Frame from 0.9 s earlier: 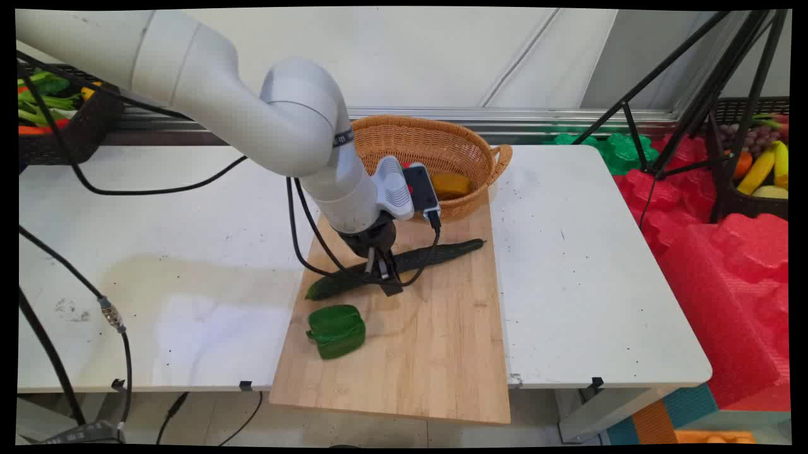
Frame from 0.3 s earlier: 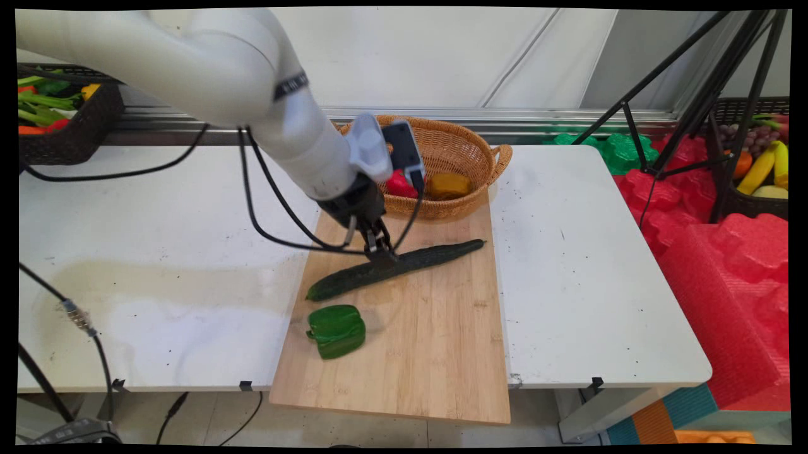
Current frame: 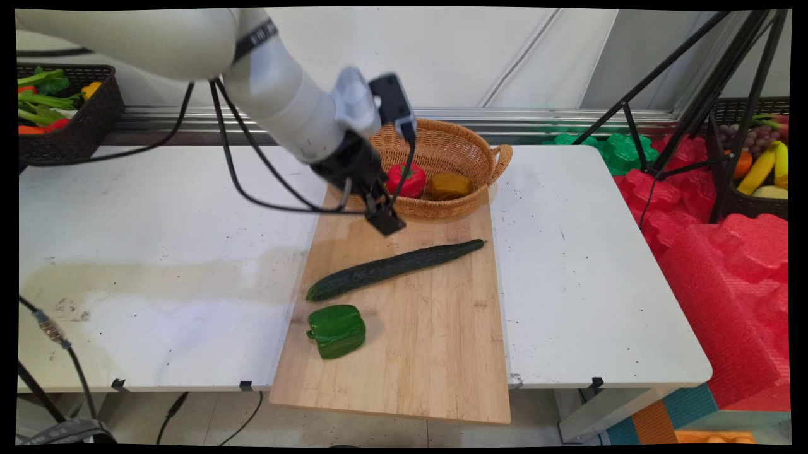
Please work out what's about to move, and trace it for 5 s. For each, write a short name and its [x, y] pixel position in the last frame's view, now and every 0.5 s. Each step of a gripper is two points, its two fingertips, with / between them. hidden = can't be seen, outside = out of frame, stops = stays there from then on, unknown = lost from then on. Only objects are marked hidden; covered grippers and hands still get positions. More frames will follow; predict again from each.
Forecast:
yellow-brown potato: [448, 187] [448, 187] [448, 187] [448, 187] [448, 187] [448, 186] [452, 180] [453, 161] [453, 141] [434, 189] [418, 236]
black two-finger gripper: [393, 232]/[385, 209] [415, 185]/[408, 166] [434, 173]/[427, 154] [437, 184]/[431, 164] [441, 195]/[436, 174] [446, 201]/[442, 179] [453, 193]/[449, 175] [458, 173]/[452, 156] [462, 154]/[454, 136] [443, 203]/[434, 183] [428, 253]/[418, 229]

